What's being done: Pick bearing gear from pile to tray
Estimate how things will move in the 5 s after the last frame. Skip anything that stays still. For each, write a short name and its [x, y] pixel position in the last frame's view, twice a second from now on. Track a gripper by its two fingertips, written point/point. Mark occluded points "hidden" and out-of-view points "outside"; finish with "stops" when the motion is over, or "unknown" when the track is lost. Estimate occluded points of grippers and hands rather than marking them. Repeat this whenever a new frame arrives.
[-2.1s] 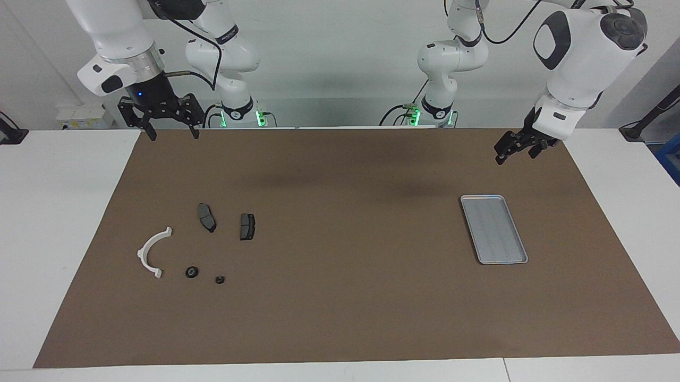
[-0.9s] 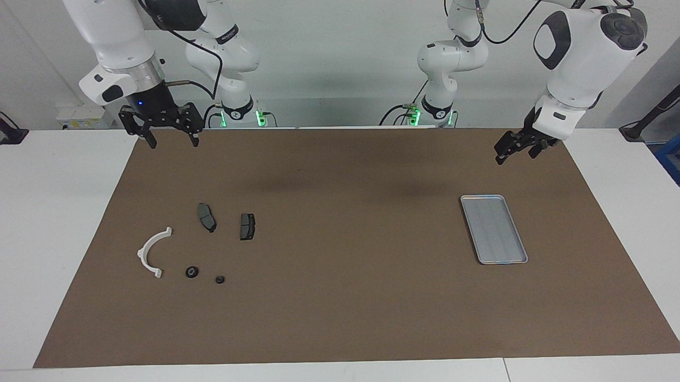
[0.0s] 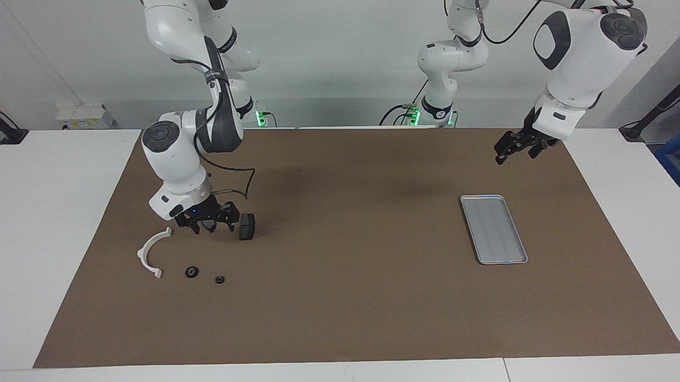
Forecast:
small black bearing gear: [220, 279] [220, 279] [220, 279] [220, 279] [220, 279] [220, 279] [220, 279] [220, 279] [218, 276] [249, 241] [315, 180]
robot's right gripper: [199, 237]/[232, 234] [200, 261]/[232, 260] [208, 269]/[236, 270] [206, 272]/[235, 273] [204, 275]/[231, 276] [205, 278]/[231, 278] [208, 280]/[225, 281] [215, 281]/[223, 281] [209, 273]/[218, 274] [219, 213]/[228, 213] [308, 177]/[317, 180]

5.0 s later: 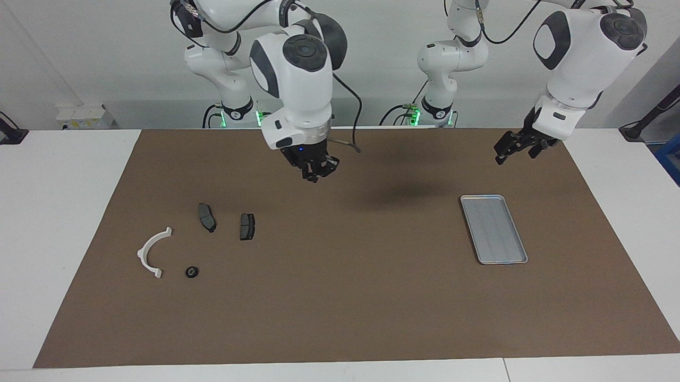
small black bearing gear: [314, 179] [360, 194] [373, 215] [369, 218] stops
robot's left gripper: [501, 161]/[532, 155] [501, 161]/[532, 155] [501, 161]/[532, 155] [501, 161]/[532, 154] [496, 163]/[526, 157] [472, 168]/[502, 162] [433, 193]/[457, 180] [378, 217]/[399, 203] [368, 227]/[388, 212] [361, 227]/[379, 213] [364, 228]/[378, 217]
robot's right gripper: [307, 177]/[315, 180] [355, 190]/[362, 194] [367, 213]/[373, 216] [366, 217]/[372, 220] [354, 211]/[373, 223] [317, 214]/[345, 228] [227, 226]/[263, 230] [174, 249]/[211, 246] [165, 257]/[200, 255] [170, 265]/[202, 266] [178, 271]/[209, 273]

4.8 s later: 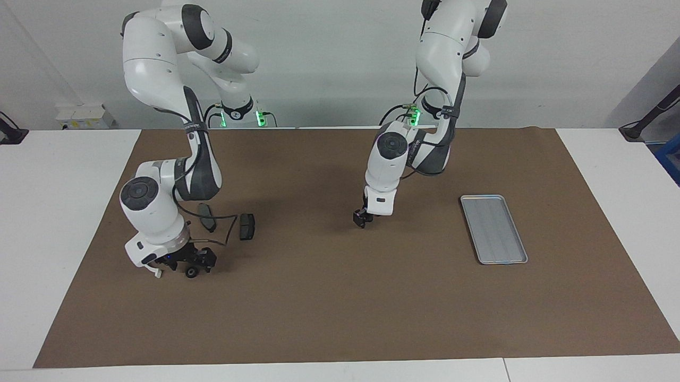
small black bearing gear: [369, 219] [367, 220] [378, 221] [436, 219] [471, 216] [487, 213] stops
large black bearing gear: [191, 272] [191, 272] [191, 272] [191, 274] [188, 265] [206, 236] [279, 190] [361, 185] [368, 211] stops
robot's left gripper: [363, 228]/[378, 216] [368, 226]/[376, 219] [380, 223]/[385, 219] [448, 223]/[454, 220] [490, 219]/[496, 217] [488, 214]/[494, 213] [484, 213]/[490, 212] [479, 214]/[497, 210] [484, 217]/[508, 211] [476, 218]/[499, 210] [464, 219]/[486, 210]
robot's right gripper: [176, 268]/[207, 270] [181, 274]/[209, 275] [185, 276]/[204, 277] [187, 276]/[198, 277] [186, 276]/[197, 276] [180, 237]/[193, 237] [279, 184]/[291, 188] [351, 184]/[361, 188] [362, 212]/[370, 216] [360, 214]/[370, 220] [340, 211]/[364, 226]

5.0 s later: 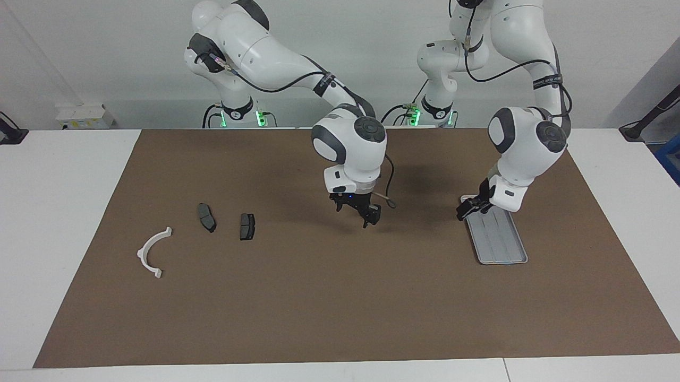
large black bearing gear: [367, 214] [367, 214] [367, 214] [364, 215] [362, 215] [394, 215] [460, 217] [491, 227] stops
robot's left gripper: [465, 219]/[487, 210] [406, 218]/[428, 206] [364, 225]/[385, 211] [358, 224]/[377, 211] [363, 222]/[374, 214] [397, 221]/[405, 215] [489, 222]/[497, 217] [495, 232]/[504, 228] [491, 235]/[500, 231] [490, 235]/[498, 231] [489, 234]/[512, 224]
robot's right gripper: [341, 211]/[365, 226] [293, 216]/[322, 229] [265, 223]/[296, 232] [224, 232]/[259, 233] [181, 224]/[219, 219] [153, 181]/[193, 179] [150, 156]/[190, 154] [149, 154]/[189, 152] stops

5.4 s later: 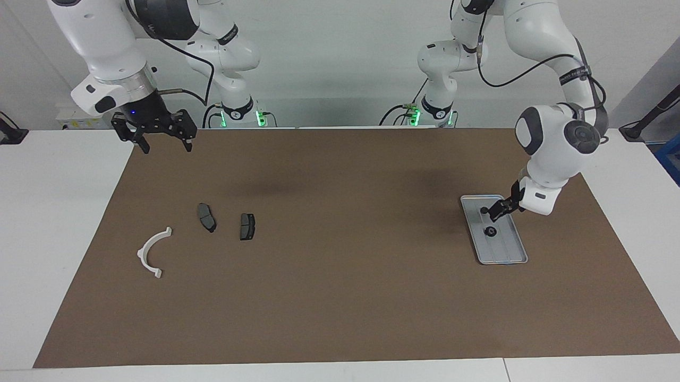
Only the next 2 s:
robot's left gripper: [498, 200]/[525, 190] [495, 190]/[523, 181] [497, 179]/[528, 173] stops

